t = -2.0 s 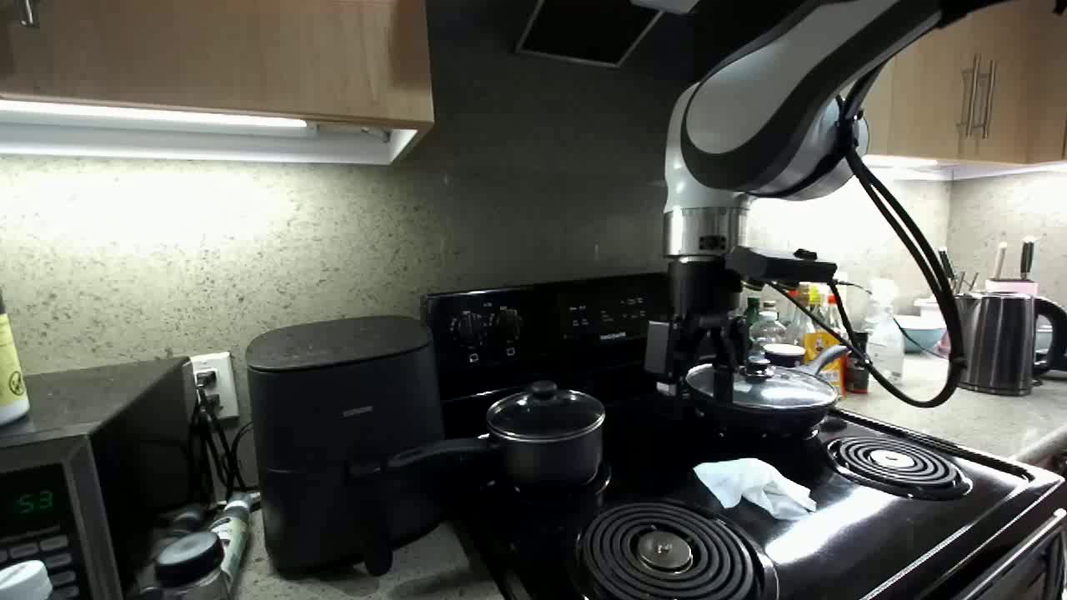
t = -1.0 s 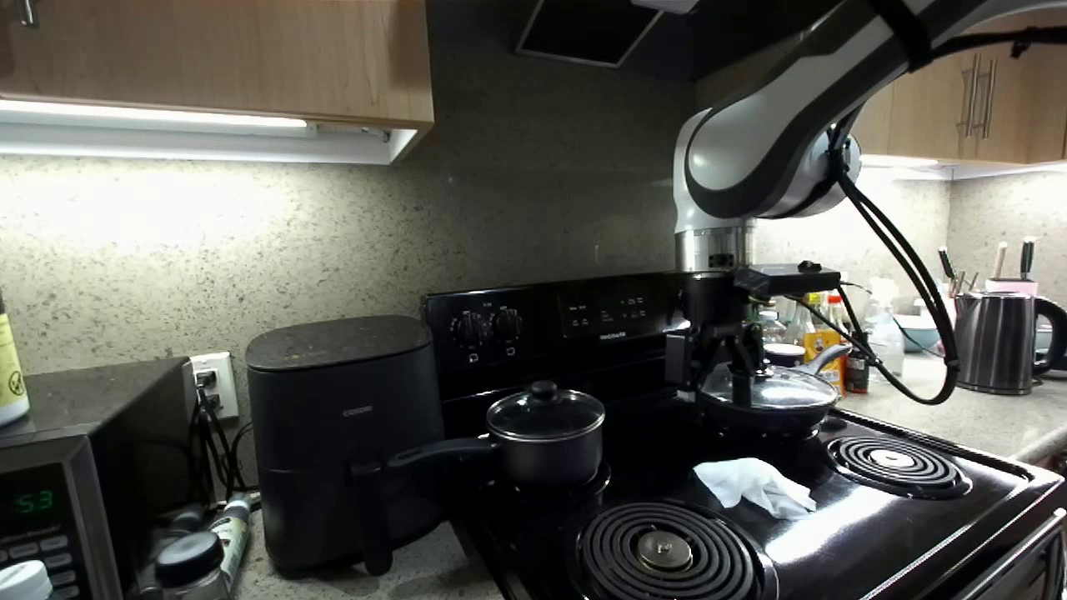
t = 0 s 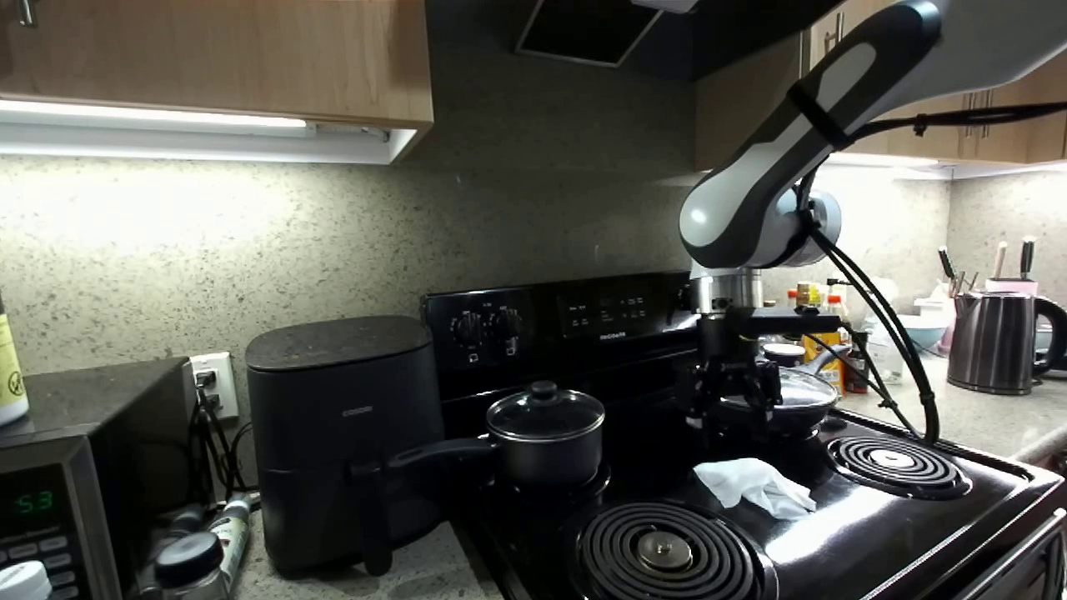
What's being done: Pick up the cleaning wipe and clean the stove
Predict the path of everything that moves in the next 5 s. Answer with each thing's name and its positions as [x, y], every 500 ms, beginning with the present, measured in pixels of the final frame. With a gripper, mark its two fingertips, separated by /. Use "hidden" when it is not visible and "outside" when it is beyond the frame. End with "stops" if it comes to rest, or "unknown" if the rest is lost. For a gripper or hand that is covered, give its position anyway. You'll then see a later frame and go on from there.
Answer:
white cleaning wipe: [752, 485] [752, 485] [750, 484] [735, 483] [684, 488] [663, 484] [617, 490] [586, 509] [561, 527] [552, 522] [560, 512]
black robot gripper: [714, 447]/[769, 442] [715, 460]/[772, 452] [721, 474]/[764, 465] [717, 475]/[730, 470] [667, 476]/[677, 471] [648, 474]/[658, 469] [600, 488]/[608, 483] [574, 516]/[584, 509] [548, 534]/[558, 527] [535, 530]/[545, 524] [542, 519]/[551, 514]

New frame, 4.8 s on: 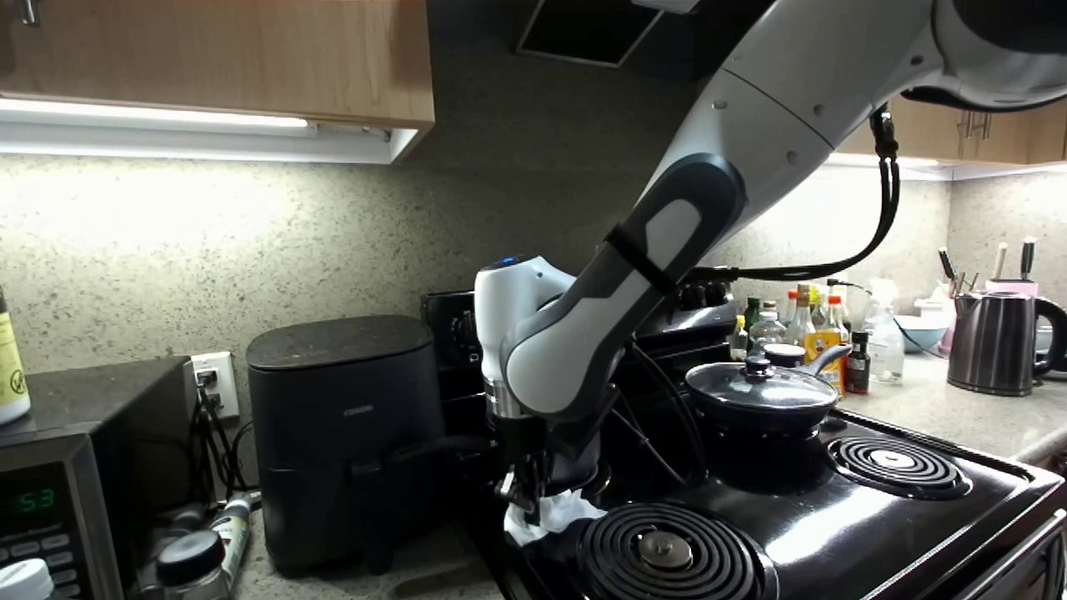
white cleaning wipe: [550, 515] [574, 508] [618, 493] [661, 483] [669, 491] [641, 512] [609, 534] [568, 554] [550, 537] [534, 524] [571, 508]
black robot gripper: [530, 523]/[540, 518] [559, 513]/[568, 508] [603, 491]/[612, 487] [646, 472]/[655, 468] [655, 477]/[663, 473] [621, 497]/[631, 492] [586, 519]/[596, 512] [545, 545]/[555, 538] [523, 534]/[533, 527] [504, 523]/[514, 517] [553, 493]/[563, 487]

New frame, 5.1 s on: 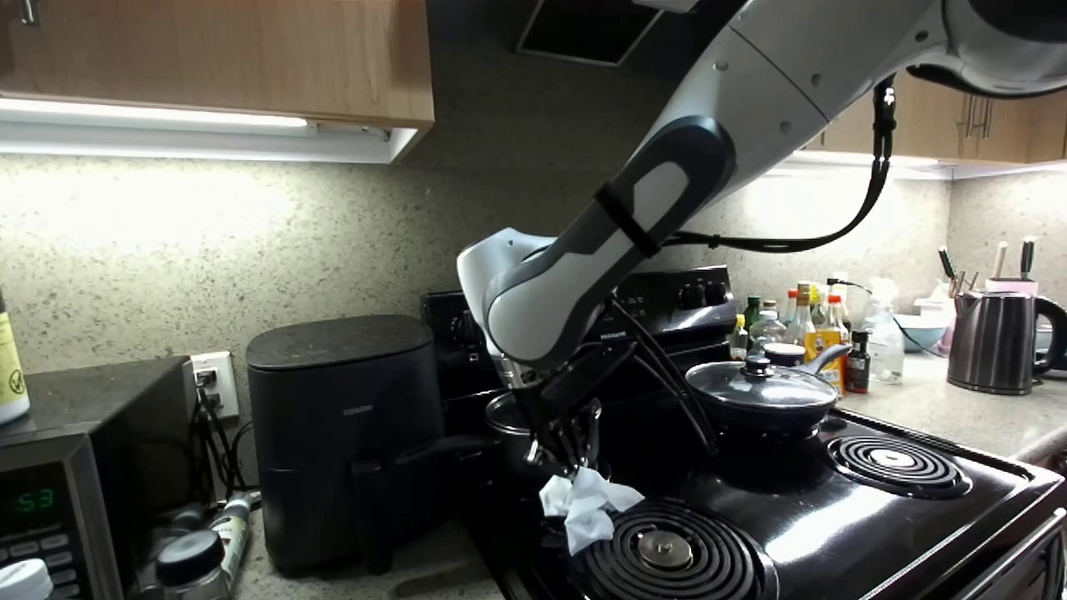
white cleaning wipe: [585, 503] [604, 494] [624, 485] [644, 475] [679, 457] [692, 451] [697, 449] [700, 448] [665, 442] [649, 440] [709, 459]
black robot gripper: [570, 483]/[580, 478] [589, 477]/[598, 472] [608, 470]/[617, 466] [628, 462]/[636, 459] [665, 445]/[673, 441] [681, 439]/[689, 436] [689, 438]/[698, 434] [694, 436]/[703, 433] [657, 429]/[665, 426] [639, 427]/[647, 423] [699, 445]/[709, 440]

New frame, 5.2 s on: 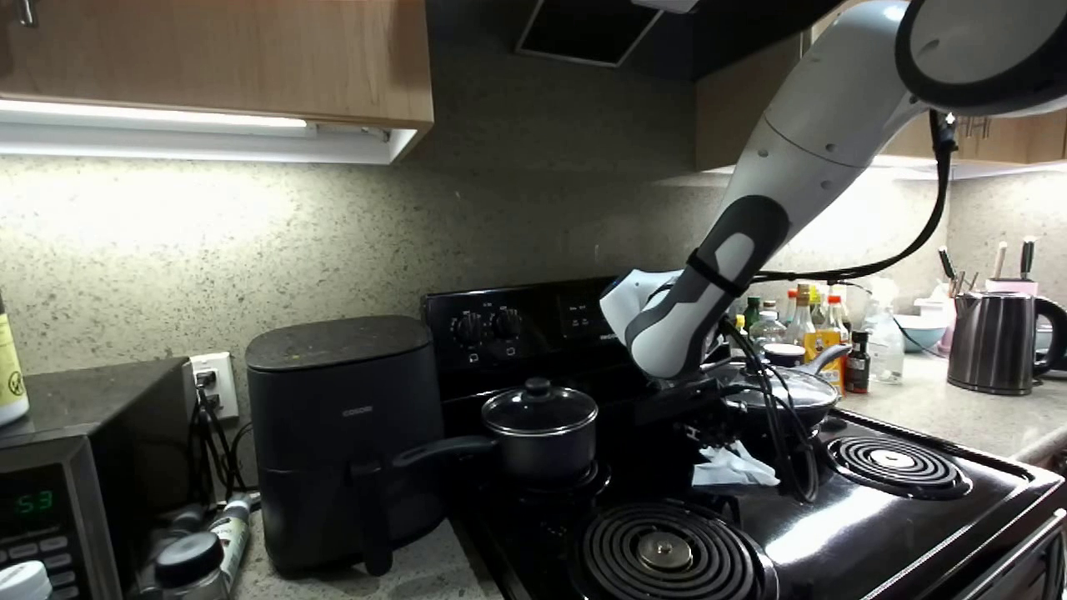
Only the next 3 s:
white cleaning wipe: [734, 467] [776, 493] [794, 499] [811, 503] [821, 506] [793, 497] [765, 489]
black robot gripper: [724, 452]/[734, 447] [766, 472]/[776, 467] [786, 478]/[796, 472] [805, 483]/[815, 476] [817, 486]/[830, 479] [783, 480]/[812, 471] [748, 475]/[795, 464]

